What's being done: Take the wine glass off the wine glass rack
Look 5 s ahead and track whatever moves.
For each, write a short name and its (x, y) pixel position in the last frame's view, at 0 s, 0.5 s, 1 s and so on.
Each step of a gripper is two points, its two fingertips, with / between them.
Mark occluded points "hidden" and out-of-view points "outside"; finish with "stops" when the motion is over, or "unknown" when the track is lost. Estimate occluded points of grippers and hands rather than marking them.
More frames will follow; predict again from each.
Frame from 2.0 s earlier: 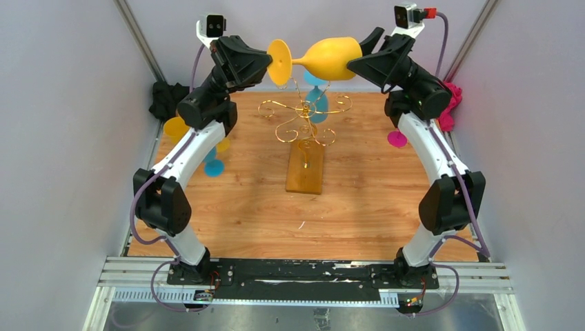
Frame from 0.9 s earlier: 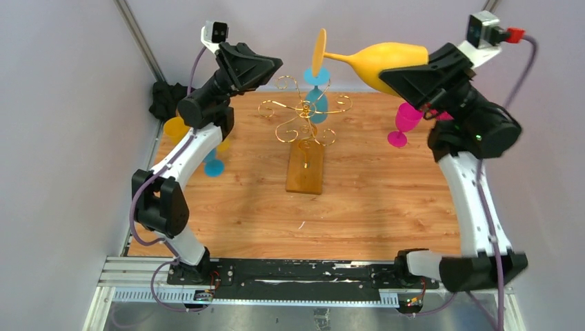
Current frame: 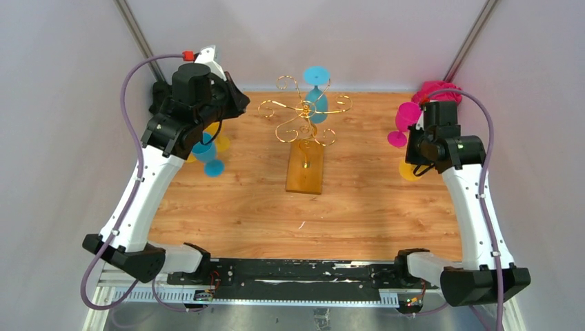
robot's left gripper: (247, 98)/(248, 98) (245, 104)/(247, 104) (245, 106)/(248, 106) (248, 108)/(251, 108) (250, 107)/(252, 107) (254, 108)/(256, 107) (257, 100)/(260, 100) (256, 103)/(259, 103) stops
robot's right gripper: (410, 157)/(410, 157) (406, 162)/(406, 162) (407, 154)/(407, 154) (405, 151)/(405, 151) (403, 146)/(411, 148) (404, 108)/(412, 110) (357, 73)/(360, 74) (324, 70)/(327, 71) (322, 65)/(325, 67) (319, 69)/(322, 71) (317, 69)/(317, 69)

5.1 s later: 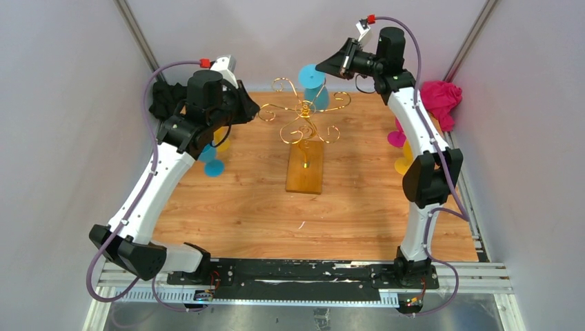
blue plastic wine glass: (314, 89) (316, 87) (318, 86) (320, 85) (317, 79) (314, 73) (327, 71) (367, 76) (386, 99) (381, 111) (378, 112)
robot's left gripper: (256, 107)/(258, 106) (255, 108)/(258, 108) (255, 108)/(258, 108) (255, 108)/(258, 108) (255, 109)/(257, 108) (252, 108)/(254, 108) (248, 109)/(251, 109) (247, 108)/(250, 108) (249, 106)/(253, 105) (269, 112)/(274, 114) (300, 113)/(295, 127)
robot's right gripper: (317, 68)/(317, 68) (319, 67)/(319, 67) (327, 66)/(327, 66) (330, 63)/(330, 63) (312, 75)/(312, 75) (306, 56)/(306, 56) (337, 47)/(337, 47) (389, 50)/(389, 50) (403, 84)/(403, 84) (404, 97)/(404, 97) (418, 104)/(418, 104)

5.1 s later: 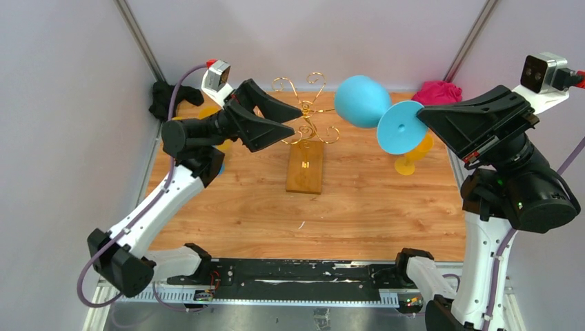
blue plastic wine glass: (378, 112) (379, 108) (380, 95) (335, 97) (302, 94) (296, 93) (286, 96) (259, 97) (205, 108) (210, 159) (235, 163)
robot's left gripper: (302, 112)/(294, 128) (305, 108)/(286, 125) (318, 94)/(300, 106) (318, 81)/(298, 94) (294, 102)/(286, 108) (290, 103)/(285, 106) (285, 104)/(282, 107) (265, 101)/(265, 103) (202, 101)/(205, 102) (222, 159)/(226, 159) (244, 167)/(248, 167)
robot's right gripper: (419, 102)/(419, 102) (425, 96)/(425, 96) (430, 81)/(430, 81) (370, 82)/(370, 82) (349, 71)/(349, 71) (347, 72)/(347, 72) (346, 77)/(338, 73) (347, 88)/(338, 79) (357, 98)/(364, 88) (366, 120)/(386, 114) (374, 130)/(399, 128)

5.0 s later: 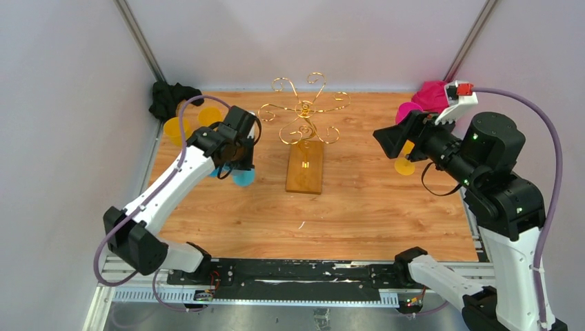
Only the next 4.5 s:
blue plastic wine glass: (237, 163) (238, 154) (241, 148) stops
robot's left gripper: (245, 166)/(249, 166) (248, 155)/(251, 154) (249, 150)/(252, 149) (248, 148)/(251, 148) (244, 148)/(255, 147) (239, 134)/(254, 133) (229, 111)/(248, 108) (226, 135)/(246, 140) (220, 153)/(241, 162) unknown
robot's right gripper: (375, 131)/(401, 129) (379, 130)/(406, 128) (376, 130)/(403, 128) (376, 129)/(403, 127) (374, 131)/(401, 129) (372, 131)/(400, 129) (373, 131)/(402, 129) (376, 144)/(407, 143) (380, 157)/(410, 157) unknown

